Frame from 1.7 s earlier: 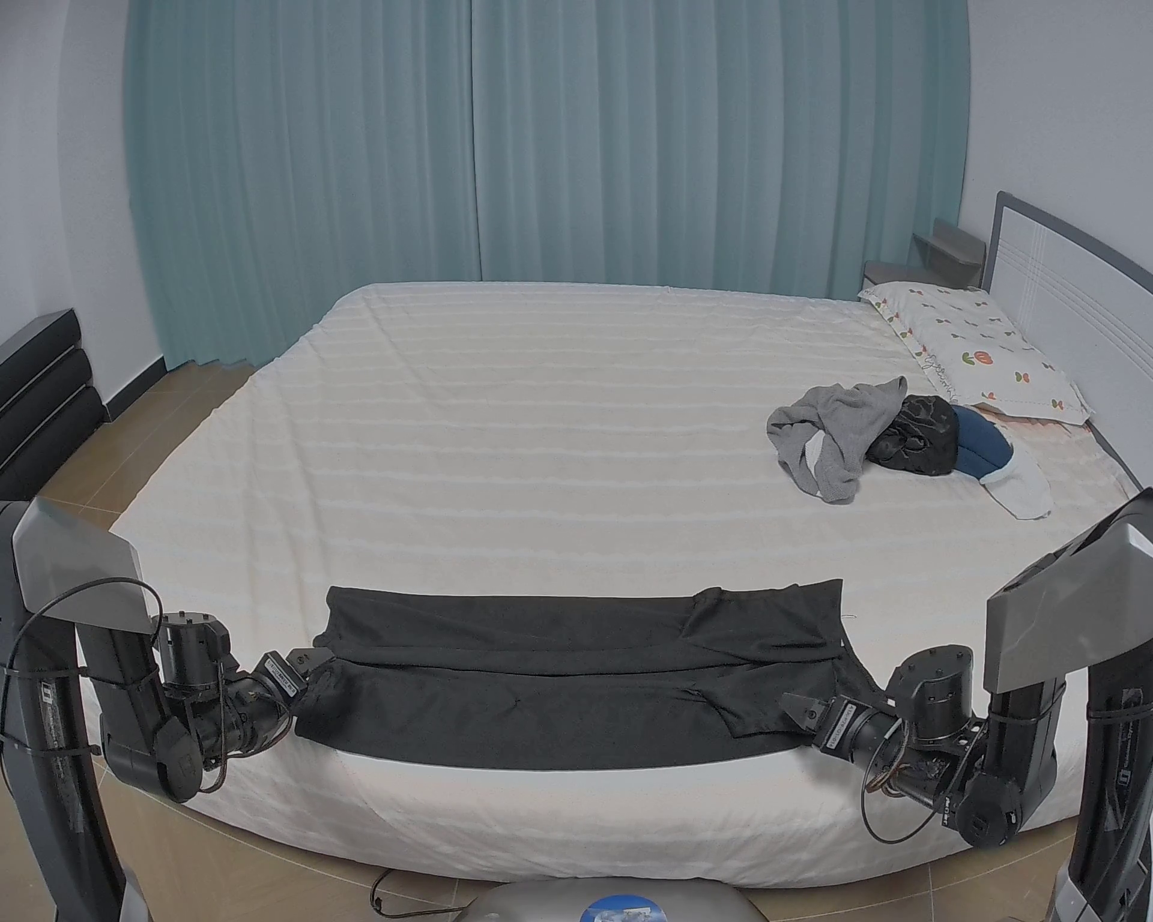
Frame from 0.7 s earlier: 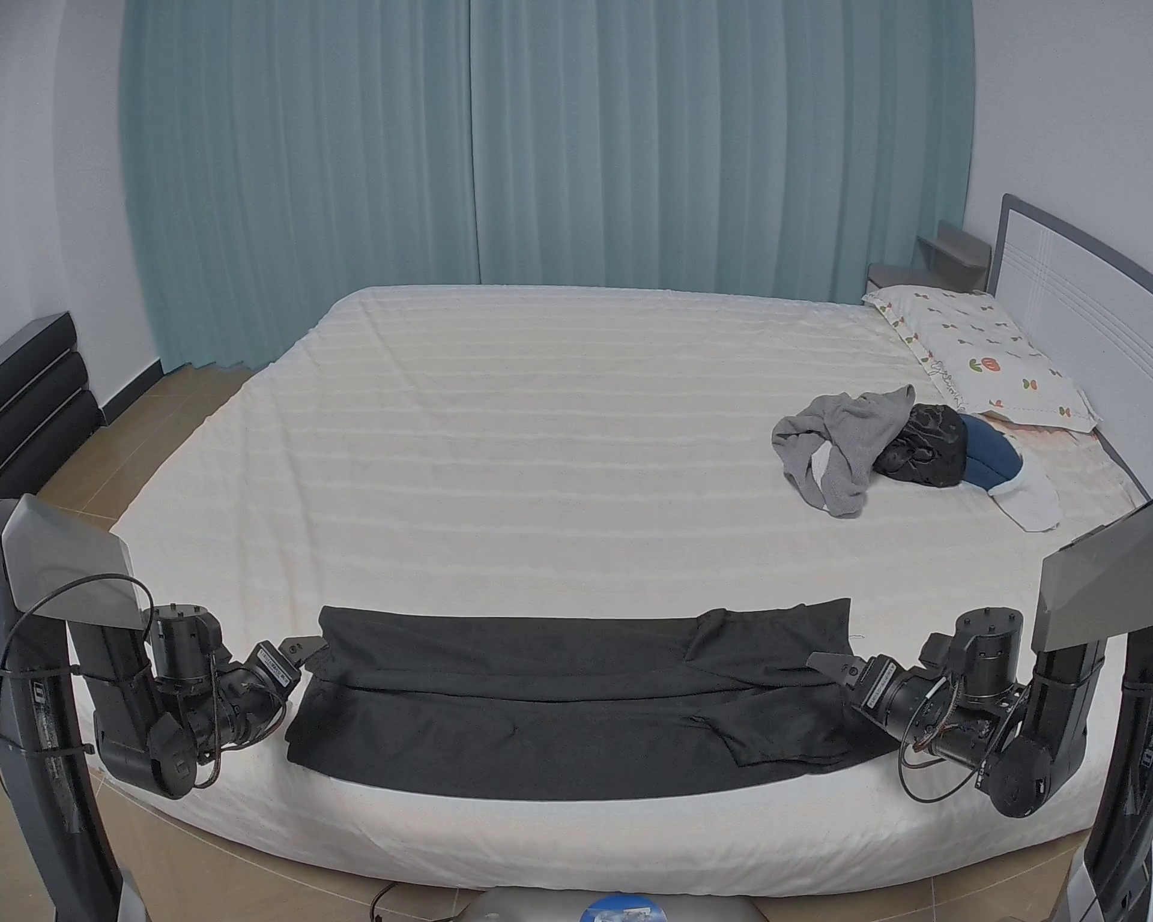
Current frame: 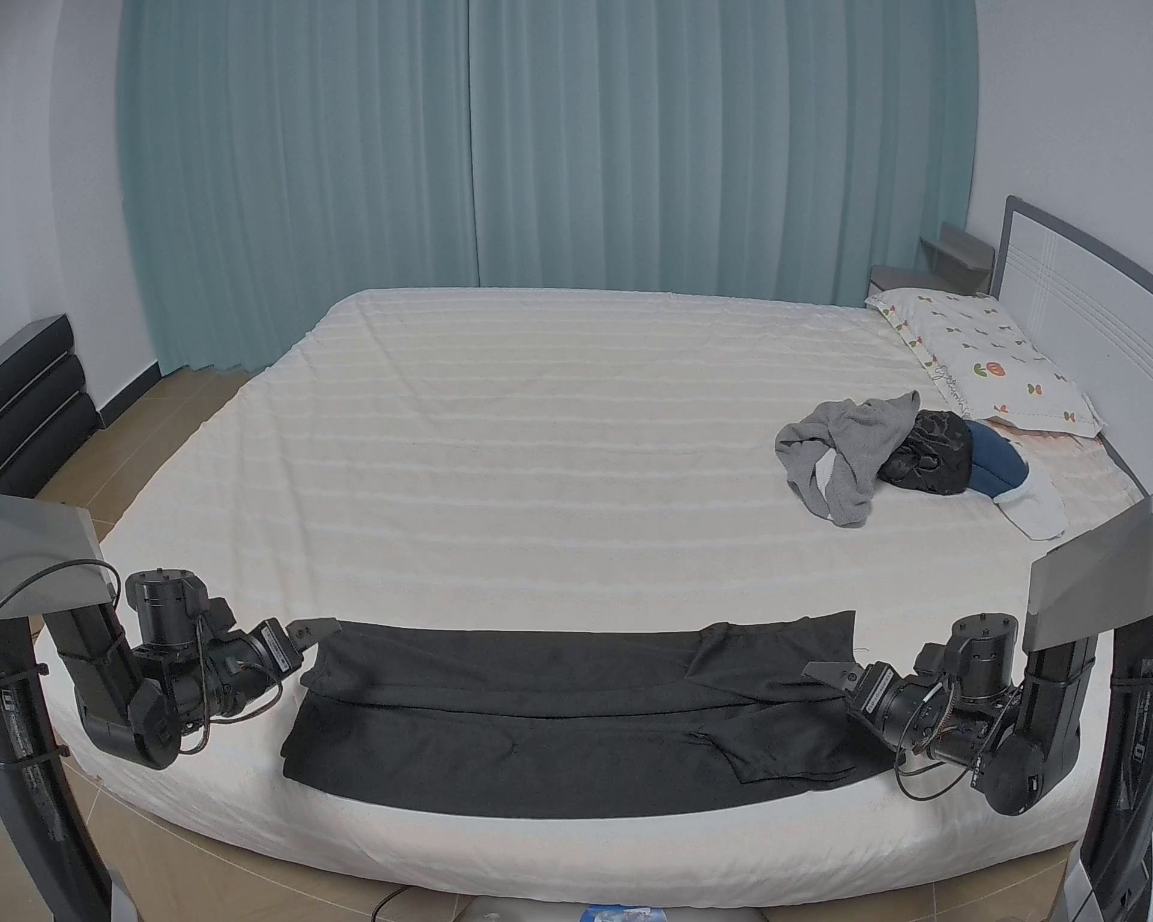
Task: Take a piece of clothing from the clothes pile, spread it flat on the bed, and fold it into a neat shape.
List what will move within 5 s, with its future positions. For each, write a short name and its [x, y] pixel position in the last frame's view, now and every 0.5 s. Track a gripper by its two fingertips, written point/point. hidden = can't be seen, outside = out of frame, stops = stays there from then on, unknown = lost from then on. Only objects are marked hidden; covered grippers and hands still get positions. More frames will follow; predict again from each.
black trousers: [591, 719] [591, 719] [591, 719] [585, 717] [571, 713] [559, 708] [555, 700] [550, 693] [546, 688] [537, 689] [509, 692]
robot's left gripper: [286, 660]/[336, 624] [296, 689]/[357, 669] [313, 691]/[361, 677] [321, 687]/[326, 686] [297, 669]/[302, 668] [270, 651]/[275, 649] [263, 646]/[267, 644] [266, 649]/[270, 647] [278, 648]/[282, 646] [302, 629]/[307, 627] [368, 619]/[374, 616]

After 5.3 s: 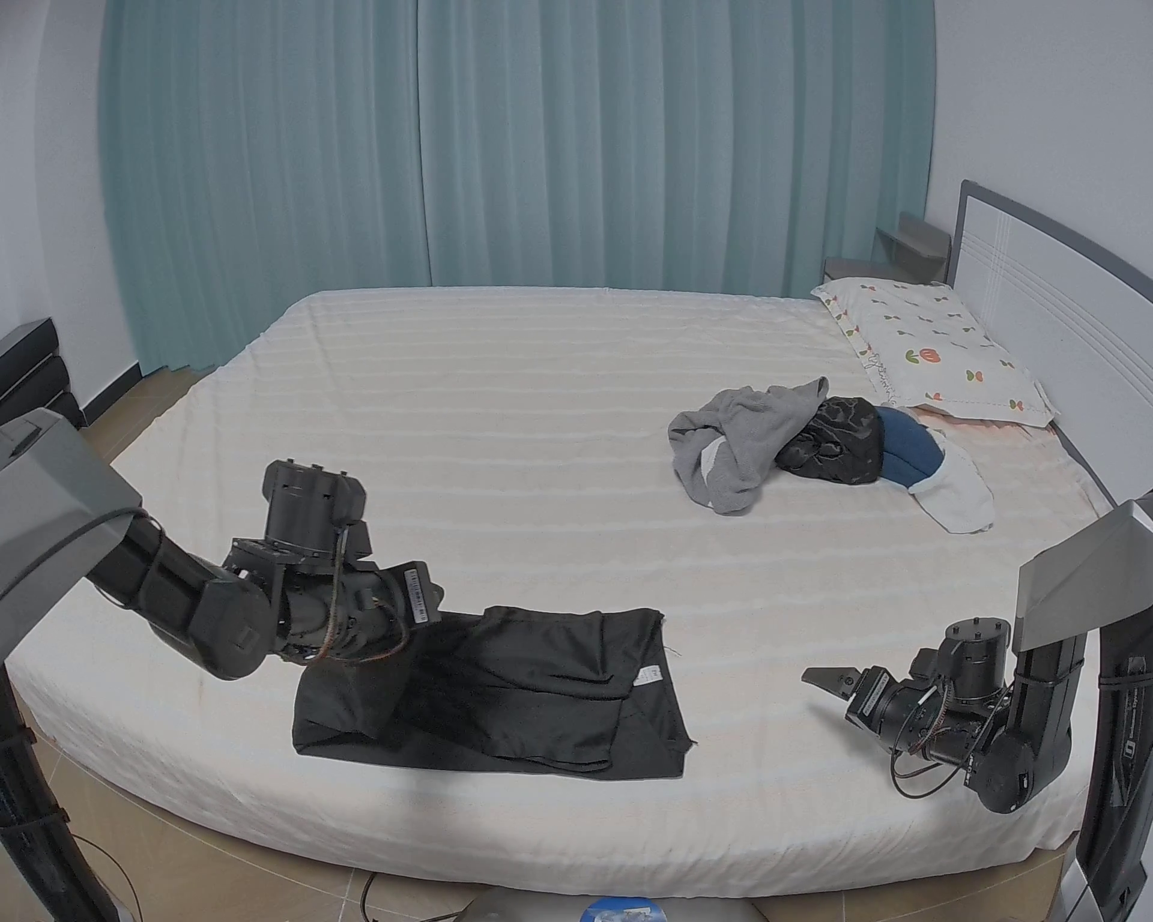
black trousers: [492, 693] [450, 691] [449, 704] [456, 702] [456, 700] [458, 688] [459, 676] [459, 669] [517, 669] [587, 671] [638, 676]
robot's left gripper: [427, 602]/[434, 601] [529, 605]/[537, 605] [513, 640]/[596, 625] [475, 678]/[559, 640] [415, 694]/[479, 646] [395, 721]/[453, 674] [395, 722]/[453, 674] [380, 711]/[431, 658] [369, 702]/[418, 647] stops
robot's right gripper: [810, 666]/[851, 706] [811, 666]/[851, 706] [811, 667]/[851, 707] [810, 669]/[851, 709] [808, 671]/[849, 711] [807, 675]/[848, 715] [806, 674]/[848, 714] [804, 672]/[846, 711] [766, 669]/[821, 704] [686, 652]/[761, 673] [685, 644]/[767, 651]

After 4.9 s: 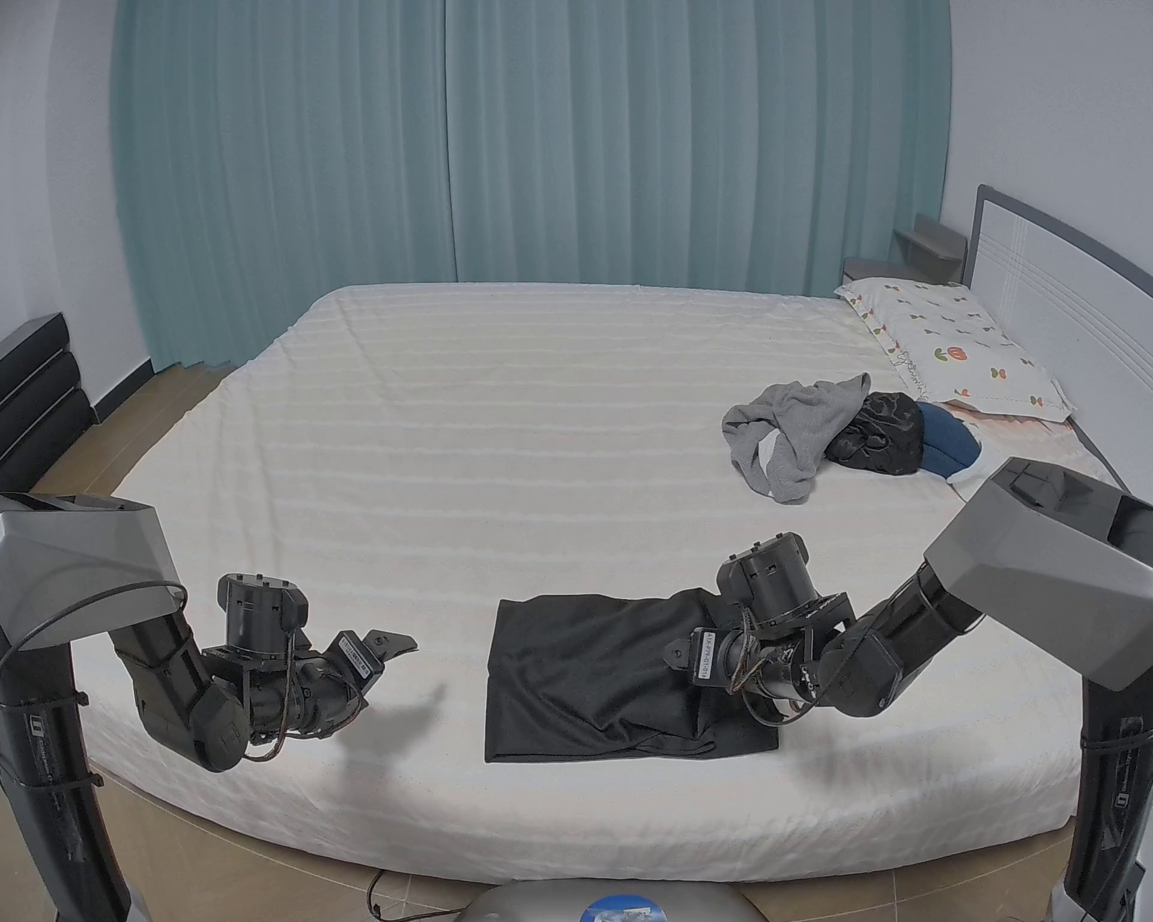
robot's left gripper: [367, 701]/[414, 646] [367, 702]/[415, 647] [368, 702]/[415, 647] [368, 703]/[417, 649] [368, 704]/[417, 650] [368, 704]/[417, 650] [368, 704]/[417, 649] [377, 692]/[426, 638] [386, 689]/[436, 636] stops
robot's right gripper: [678, 640]/[761, 648] [737, 675]/[817, 682] [803, 705]/[880, 712] [754, 615]/[827, 641] [647, 611]/[717, 645] [685, 564]/[746, 603] [737, 549]/[791, 591] [727, 558]/[781, 594] [744, 571]/[759, 581] [772, 566]/[775, 569] [787, 562]/[790, 565]

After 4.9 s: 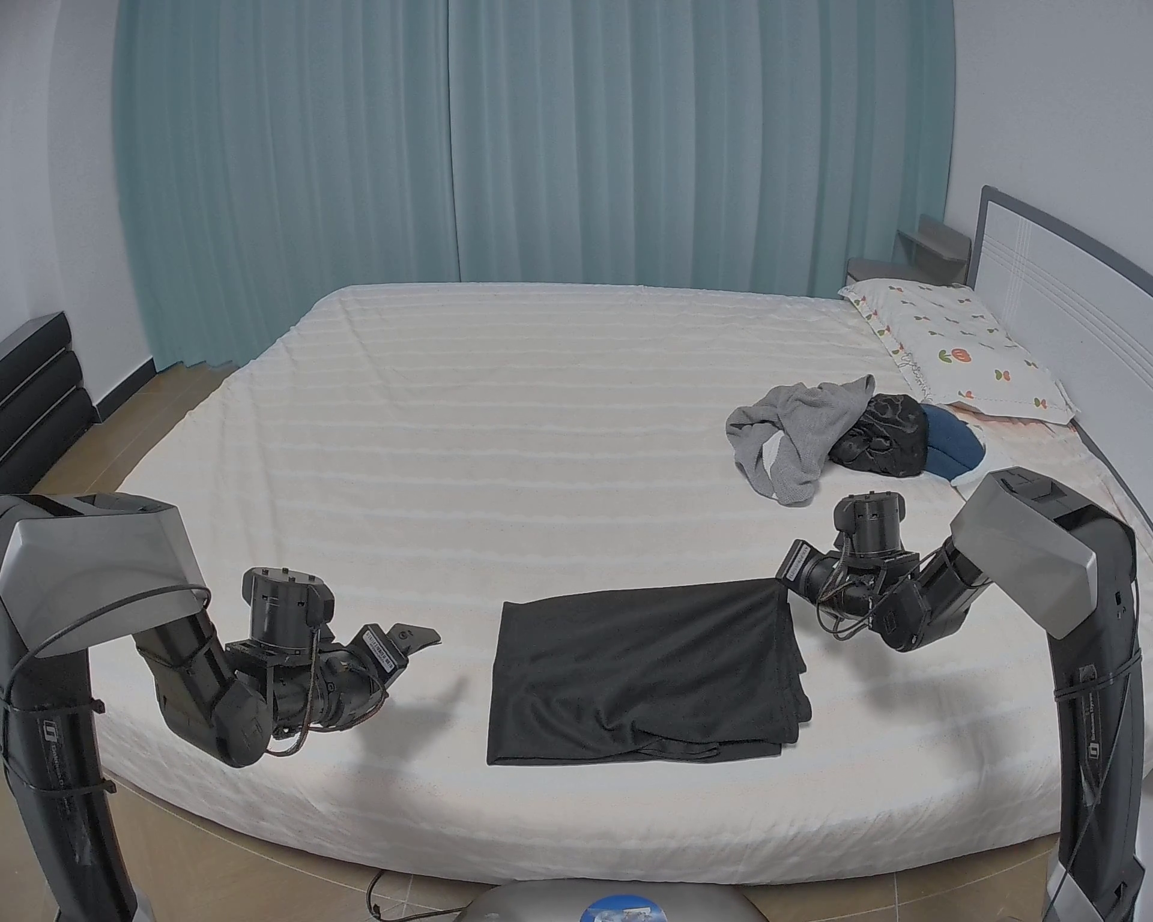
robot's right gripper: [786, 563]/[789, 565] [780, 562]/[798, 574] [764, 603]/[810, 636] [773, 676]/[815, 695] [759, 693]/[802, 710] [779, 717]/[783, 719] [797, 719]/[799, 720] [808, 730]/[810, 731] [804, 732]/[818, 734] [778, 600]/[820, 631] [745, 566]/[791, 598]

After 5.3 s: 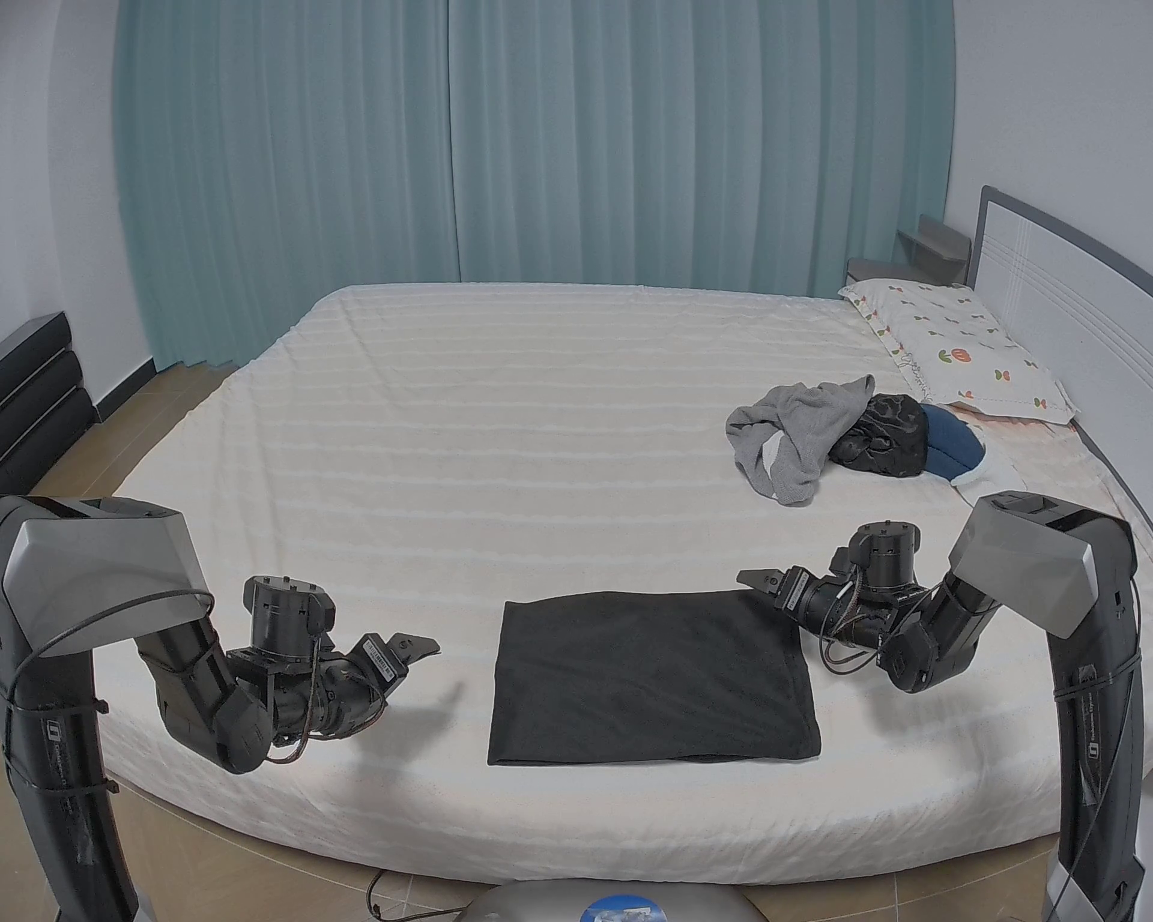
robot's right gripper: [744, 568]/[788, 598] [778, 574]/[781, 576] [792, 572]/[794, 574] [785, 585]/[797, 594] [785, 609]/[827, 643] [790, 716]/[838, 735] [816, 738]/[819, 739] [824, 747]/[827, 748] [812, 732]/[845, 742] [826, 657]/[869, 693] [826, 636]/[868, 674]

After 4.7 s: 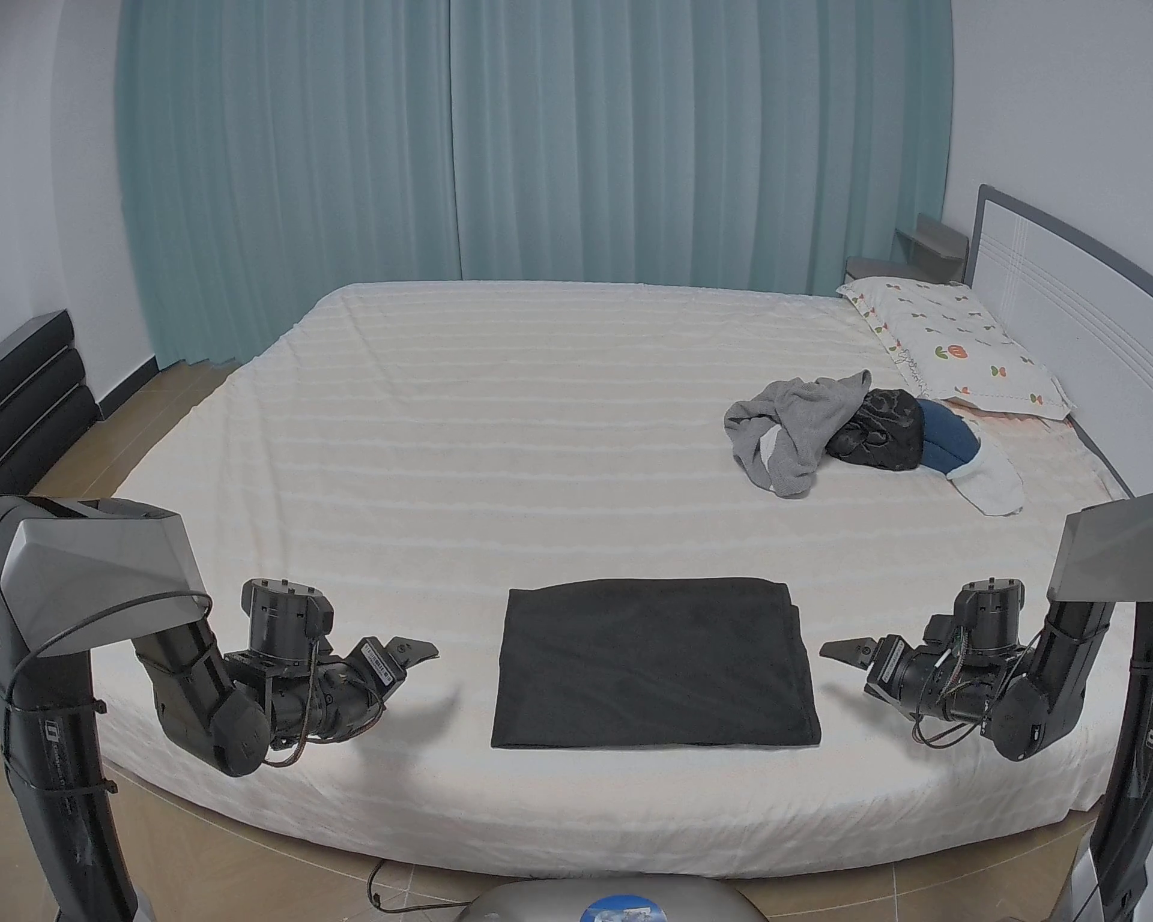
black trousers: [654, 664] [635, 660] [616, 655] [596, 650] [596, 650] [596, 650] [596, 650] [595, 650] [600, 650] [596, 652] [591, 654]
robot's left gripper: [383, 704]/[434, 652] [387, 690]/[437, 637] [390, 678]/[439, 625] [404, 639]/[462, 602] [428, 643]/[485, 609] [453, 633]/[473, 622] [456, 629]/[460, 627] [456, 630]/[459, 628] [454, 632]/[457, 629] [446, 629]/[450, 626] [441, 630]/[444, 628]
robot's right gripper: [826, 641]/[868, 679] [828, 627]/[867, 668] [832, 619]/[870, 660] [827, 626]/[866, 666] [814, 634]/[854, 672] stops

